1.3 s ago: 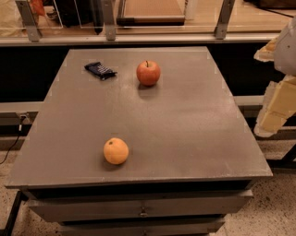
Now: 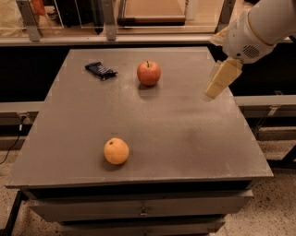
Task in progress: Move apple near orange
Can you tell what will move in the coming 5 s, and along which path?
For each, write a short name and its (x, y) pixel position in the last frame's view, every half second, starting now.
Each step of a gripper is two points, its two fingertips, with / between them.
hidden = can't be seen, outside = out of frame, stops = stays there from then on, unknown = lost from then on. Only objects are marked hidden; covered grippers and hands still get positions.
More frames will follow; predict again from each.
red apple: (148, 73) (148, 73) (148, 73) (148, 73) (148, 73) (148, 73) (148, 73) (147, 73) (146, 73) (149, 68) (153, 68)
robot gripper: (207, 98)/(211, 40) (188, 90)/(199, 42) (169, 83)/(186, 43) (153, 79)/(174, 45) (144, 84)/(165, 49) (142, 84)/(160, 53) (140, 78)/(148, 61) (139, 78)/(147, 61) (138, 77)/(147, 60) (142, 75)/(150, 53) (148, 77)/(152, 49)

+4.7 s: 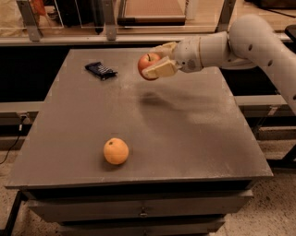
red apple: (150, 67) (157, 77) (169, 105) (162, 112) (155, 119) (150, 126) (150, 131) (151, 139) (159, 154) (162, 152) (163, 152)
robot gripper: (144, 74)/(151, 51) (153, 87)/(155, 58) (166, 118)/(164, 85) (160, 126)/(157, 92) (153, 133)/(150, 99) (148, 139)/(145, 105) (147, 144)/(144, 109) (149, 151)/(146, 108) (158, 165)/(152, 96) (158, 168)/(154, 97) (156, 170)/(154, 98)

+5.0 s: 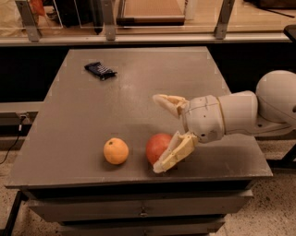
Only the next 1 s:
robot gripper: (156, 170)/(154, 98) (162, 171)/(159, 97) (168, 173)/(165, 97)

